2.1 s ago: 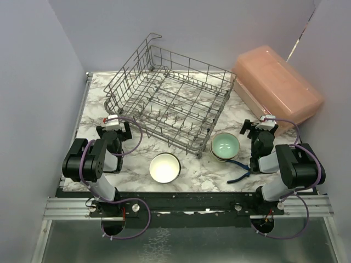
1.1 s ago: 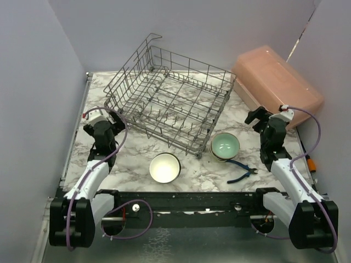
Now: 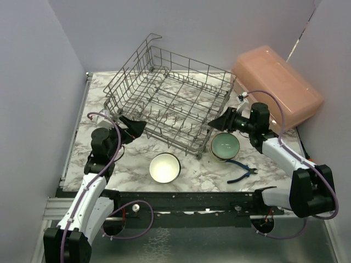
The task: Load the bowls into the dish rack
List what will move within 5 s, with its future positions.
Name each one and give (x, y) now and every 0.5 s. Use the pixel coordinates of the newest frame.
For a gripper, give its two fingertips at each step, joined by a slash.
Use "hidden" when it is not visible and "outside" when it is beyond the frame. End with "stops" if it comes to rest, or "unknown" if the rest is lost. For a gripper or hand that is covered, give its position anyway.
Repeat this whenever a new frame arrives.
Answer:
robot's left gripper: (134, 128)/(146, 122) (142, 125)/(150, 120) (140, 120)/(147, 116) (134, 120)/(149, 114) (128, 126)/(144, 121) (134, 130)/(147, 126) (150, 131)/(159, 129) (189, 139)/(202, 141) (178, 134)/(196, 137) (171, 132)/(190, 134) (171, 132)/(189, 134)
robot's right gripper: (208, 124)/(213, 124) (201, 130)/(203, 130) (195, 134)/(197, 134) (193, 133)/(201, 133) (196, 128)/(209, 124) (207, 132)/(220, 130) (208, 130)/(217, 130) (215, 130)/(225, 131) (224, 132)/(239, 134) (230, 139)/(239, 142) (237, 140)/(237, 141)

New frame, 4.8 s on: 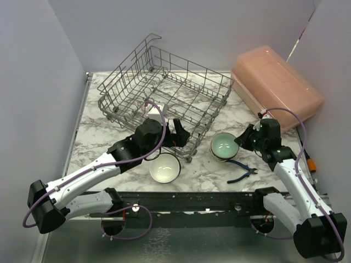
pale green bowl: (225, 145) (224, 143) (223, 142) (223, 140) (223, 136) (217, 137) (212, 141) (213, 141) (216, 140) (217, 137) (216, 133)
robot's left gripper: (171, 132)/(189, 134) (171, 132)/(190, 134) (175, 137)/(193, 138) (187, 137)/(203, 138) (197, 137)/(210, 139) (206, 139)/(210, 140) (204, 141)/(204, 141) (205, 141)/(205, 141) (205, 135)/(215, 135) (196, 134)/(208, 135) (201, 135)/(210, 136)
robot's right gripper: (236, 140)/(237, 140) (237, 139)/(237, 139) (237, 136)/(237, 136) (237, 135)/(237, 135) (237, 130)/(237, 130) (230, 130)/(230, 130) (221, 132)/(229, 132) (220, 134)/(227, 133) (225, 136)/(225, 136) (224, 134)/(224, 134) (221, 128)/(221, 128)

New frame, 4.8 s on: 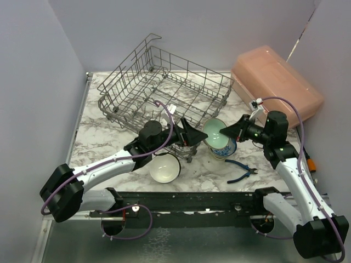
pale green bowl: (216, 134) (216, 133) (216, 132) (205, 129) (182, 120) (166, 122) (165, 124) (165, 124) (166, 121) stops
blue floral bowl: (223, 145) (223, 145) (223, 145) (223, 145) (223, 145) (223, 145) (220, 145) (217, 146) (215, 151) stops
cream yellow-rimmed bowl: (222, 147) (222, 147) (222, 147) (222, 147) (222, 147) (222, 147) (219, 148) (216, 148) (215, 153) stops
robot's left gripper: (197, 134)/(208, 135) (207, 136)/(215, 137) (210, 135)/(216, 135) (198, 133)/(205, 131) (174, 125)/(181, 123) (158, 128)/(170, 128) (157, 129)/(170, 130) (157, 129)/(170, 130) (159, 126)/(171, 127) (160, 125)/(172, 126) (162, 125)/(174, 126)
robot's right gripper: (221, 130)/(221, 130) (221, 127)/(221, 127) (221, 126)/(222, 126) (218, 129)/(227, 127) (217, 133)/(228, 132) (223, 135)/(237, 139) (219, 141)/(233, 145) (219, 146)/(225, 148) (218, 155)/(224, 157) (218, 155)/(226, 159) (218, 141)/(229, 143)

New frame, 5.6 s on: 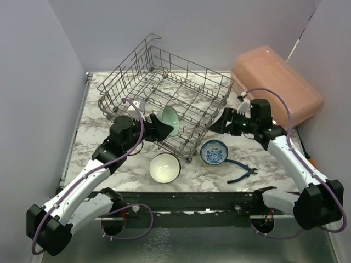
pale green bowl: (169, 121) (169, 123) (168, 124) (168, 124) (169, 124) (170, 125) (171, 125) (171, 124) (179, 122) (187, 120) (190, 120)
robot's left gripper: (162, 126)/(173, 127) (161, 129)/(173, 130) (161, 129)/(172, 130) (161, 129)/(172, 130) (161, 129)/(172, 130) (162, 129)/(173, 130) (162, 129)/(173, 130) (162, 128)/(174, 130) (164, 115)/(176, 118) (173, 114)/(184, 121) (183, 122)/(195, 131)
robot's right gripper: (209, 128)/(221, 130) (197, 129)/(209, 130) (195, 132)/(202, 131) (196, 132)/(202, 132) (197, 133)/(203, 132) (198, 135)/(204, 134) (197, 139)/(206, 135) (197, 134)/(208, 132) (207, 126)/(218, 125) (208, 126)/(220, 125) (209, 127)/(222, 125)

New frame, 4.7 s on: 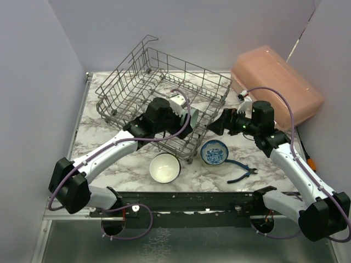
pale green bowl: (190, 119) (191, 121) (192, 122) (194, 122) (195, 123) (195, 124) (196, 124) (195, 125) (195, 126) (194, 128) (194, 129)
robot's left gripper: (180, 120)/(191, 128) (182, 121)/(194, 130) (183, 122)/(194, 131) (183, 121)/(196, 130) (185, 125)/(197, 133) (186, 126)/(197, 134) (185, 125)/(198, 134) (183, 126)/(198, 135) (183, 125)/(198, 135) (190, 122)/(203, 131) (189, 121)/(202, 130)

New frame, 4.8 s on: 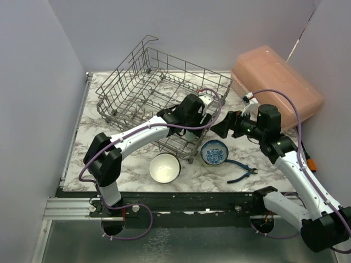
robot's left gripper: (191, 121)/(202, 130) (188, 122)/(202, 131) (189, 122)/(200, 129) (188, 118)/(199, 123) (180, 113)/(196, 119) (169, 115)/(187, 122) (145, 117)/(165, 119) (142, 123)/(153, 122) (150, 123)/(150, 123) (156, 126)/(156, 126) (155, 129)/(170, 130)
robot's right gripper: (212, 127)/(224, 125) (211, 128)/(224, 125) (211, 128)/(223, 125) (211, 128)/(223, 125) (211, 128)/(224, 125) (211, 133)/(223, 131) (205, 132)/(215, 131) (203, 127)/(210, 127) (206, 123)/(208, 123) (208, 121)/(210, 121) (208, 113)/(219, 111)

